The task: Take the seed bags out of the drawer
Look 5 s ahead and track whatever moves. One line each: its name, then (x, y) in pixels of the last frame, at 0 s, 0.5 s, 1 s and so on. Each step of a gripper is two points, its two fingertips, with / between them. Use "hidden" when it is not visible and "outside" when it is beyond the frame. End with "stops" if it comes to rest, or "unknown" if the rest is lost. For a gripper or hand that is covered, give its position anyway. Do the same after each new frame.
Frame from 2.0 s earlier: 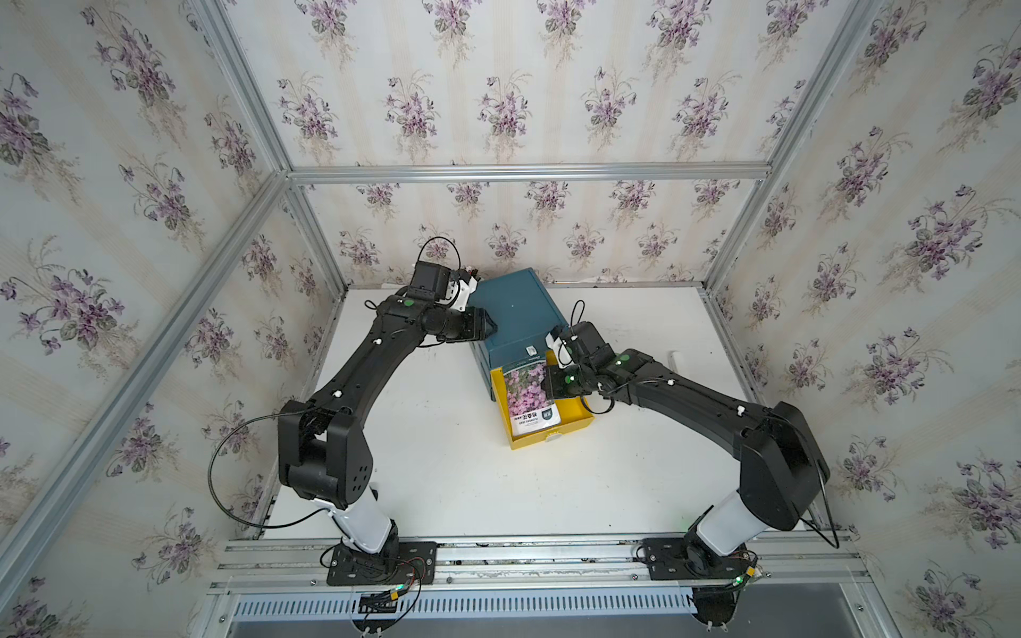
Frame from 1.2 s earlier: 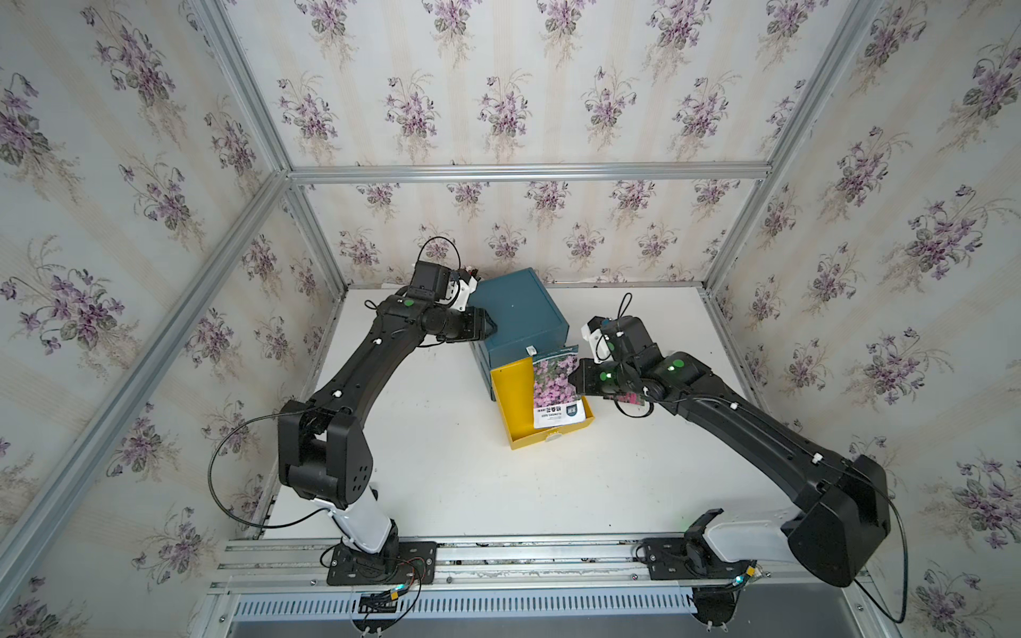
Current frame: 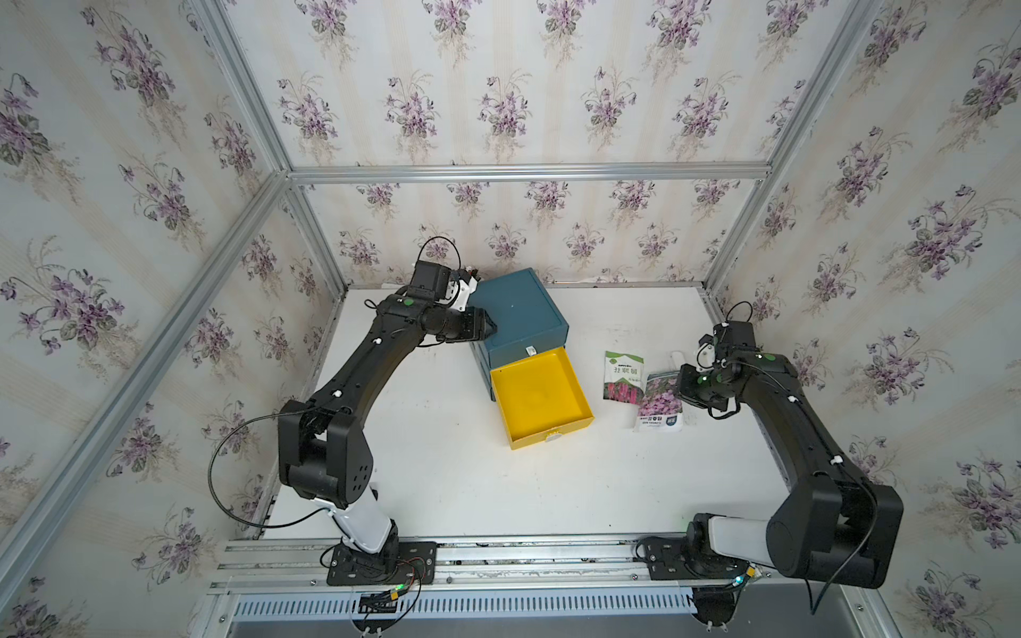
pink flower seed bag: (660, 400) (660, 413) (664, 423) stops
yellow drawer: (541, 397) (541, 397) (541, 397) (541, 397) (541, 397) (541, 397) (541, 397) (541, 397) (539, 396) (538, 388) (532, 375)
right gripper: (675, 392)/(675, 388) (676, 405)/(676, 400) (678, 412)/(678, 407) (673, 407)/(676, 394) (614, 405)/(616, 391) (577, 438)/(578, 427) (558, 465)/(554, 456) (554, 455)/(549, 447) (549, 445)/(544, 437) (544, 434)/(538, 427) (541, 413)/(533, 408)

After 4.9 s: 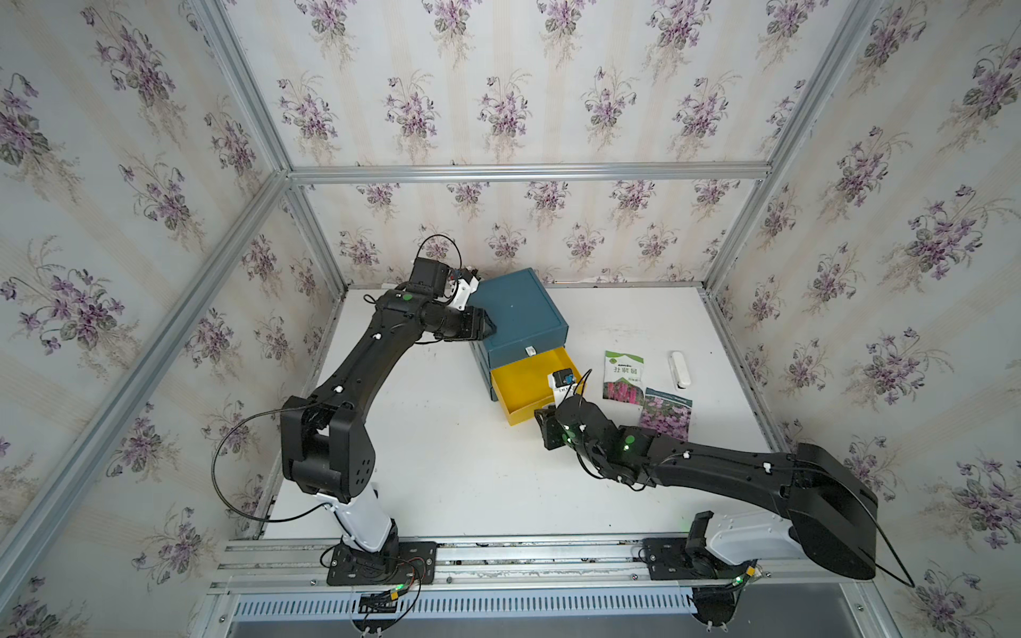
yellow drawer: (533, 378) (526, 364) (518, 349) stops
right gripper: (542, 418)/(534, 412) (538, 396)/(530, 392) (530, 373)/(522, 372) (530, 370)/(522, 368) (531, 407)/(530, 397) (530, 401)/(528, 391) (528, 397)/(529, 387) (527, 392)/(531, 386) (526, 388)/(530, 386) (528, 394)/(531, 392) (526, 410)/(529, 408)

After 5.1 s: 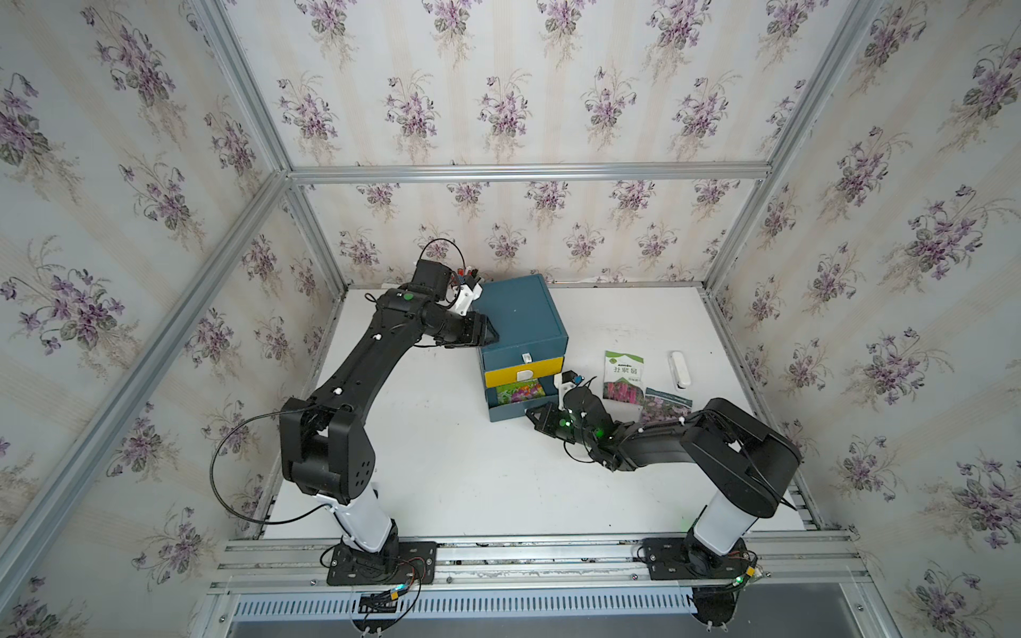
teal drawer: (522, 383) (526, 404) (530, 416) (533, 426) stops
green and yellow seed bag: (515, 376) (520, 397) (523, 412) (526, 421) (526, 423) (526, 423) (526, 423) (526, 423) (524, 423) stops
right gripper: (525, 413)/(528, 412) (534, 437)/(536, 434) (541, 453)/(542, 450) (539, 466)/(541, 463) (538, 469)/(541, 459) (538, 453)/(538, 440) (517, 423)/(517, 410) (520, 427)/(520, 413) (521, 429)/(521, 416) (524, 429)/(524, 420) (526, 429)/(526, 423)

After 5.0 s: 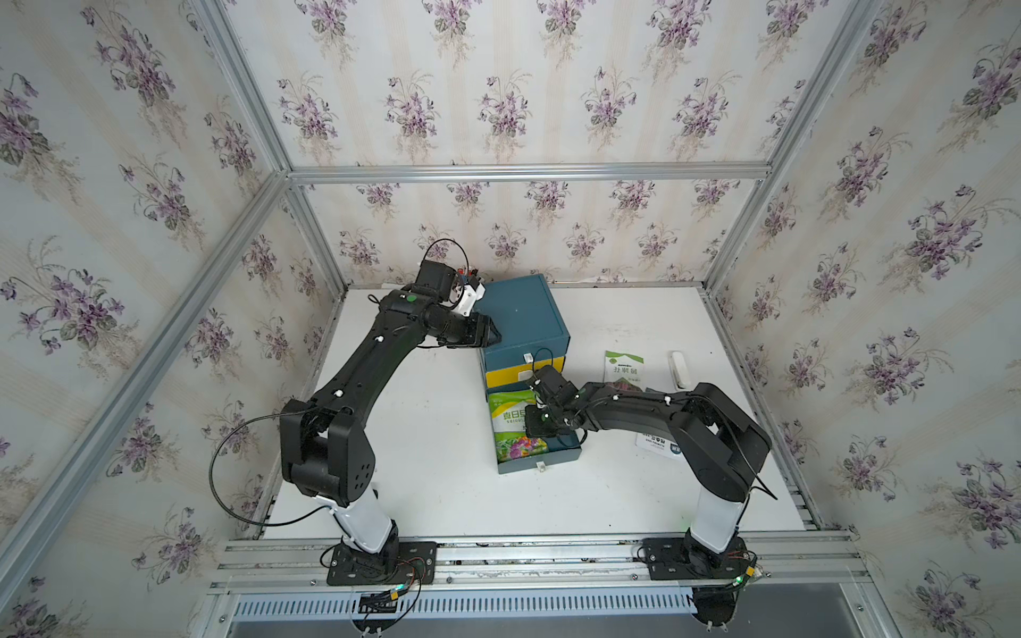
green and yellow seed bag: (517, 426) (517, 424) (520, 418) (534, 421) (582, 413) (610, 424) (614, 438) (612, 444) stops
right gripper: (526, 429)/(526, 423) (526, 427)/(526, 421) (531, 419)/(531, 415) (546, 423)/(546, 418) (593, 419)/(593, 414) (621, 429)/(621, 425) (622, 437)/(622, 433) (620, 440)/(620, 432) (619, 442)/(619, 431) (588, 455)/(588, 441) (556, 475)/(554, 463)

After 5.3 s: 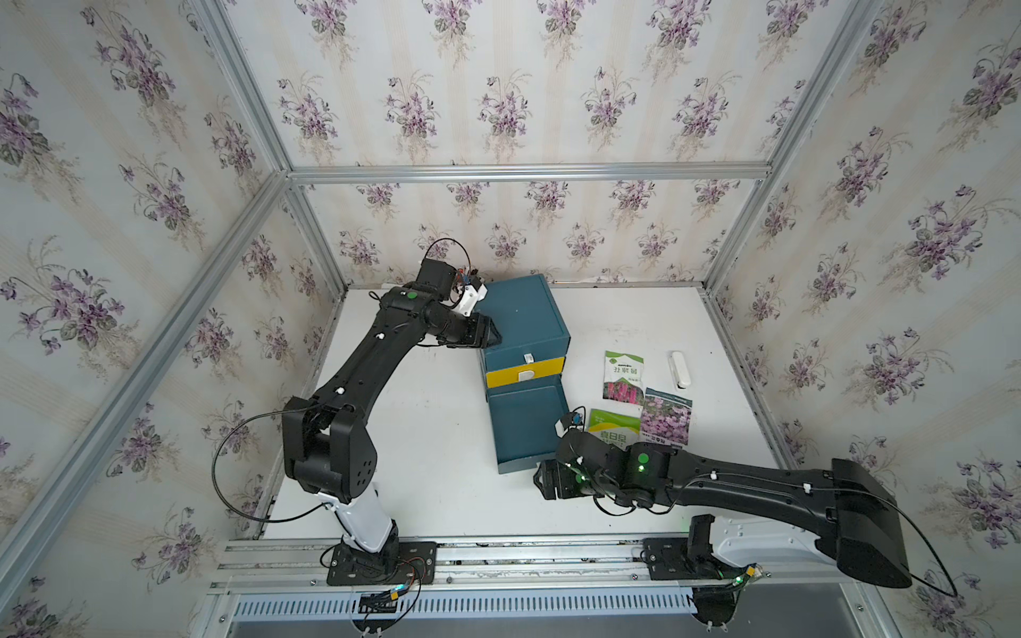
teal drawer: (533, 427) (533, 427) (533, 427) (533, 421) (532, 412) (529, 402) (526, 389) (523, 377) (521, 368) stops
right gripper: (536, 486)/(534, 475) (529, 485)/(527, 474) (527, 478)/(524, 469) (525, 468)/(520, 459) (524, 454)/(519, 446) (523, 441)/(517, 434) (520, 424)/(513, 419) (517, 411)/(509, 407) (514, 403)/(506, 401) (514, 400)/(506, 399) (521, 402)/(515, 397)

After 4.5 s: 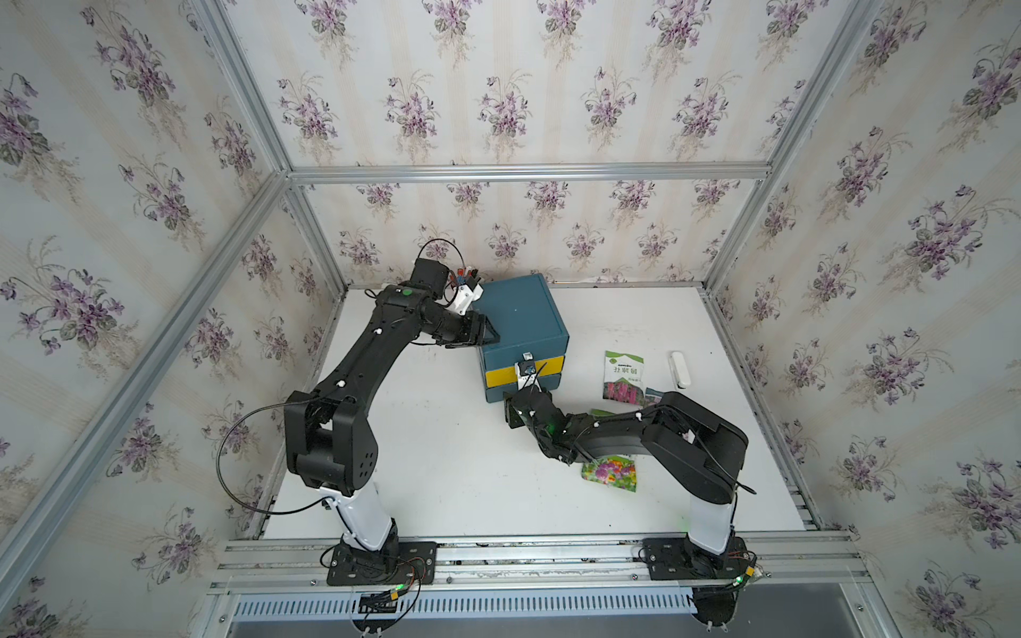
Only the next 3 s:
left gripper: (499, 340)/(498, 332) (499, 340)/(498, 332) (487, 332)/(487, 317) (459, 363)/(459, 341) (435, 389)/(435, 362) (430, 397)/(430, 369) (432, 402)/(433, 374)
right gripper: (514, 400)/(506, 399) (522, 402)/(515, 397) (534, 416)/(533, 396) (592, 405)/(593, 380) (638, 395)/(641, 368) (637, 391)/(643, 363) (639, 387)/(646, 358)

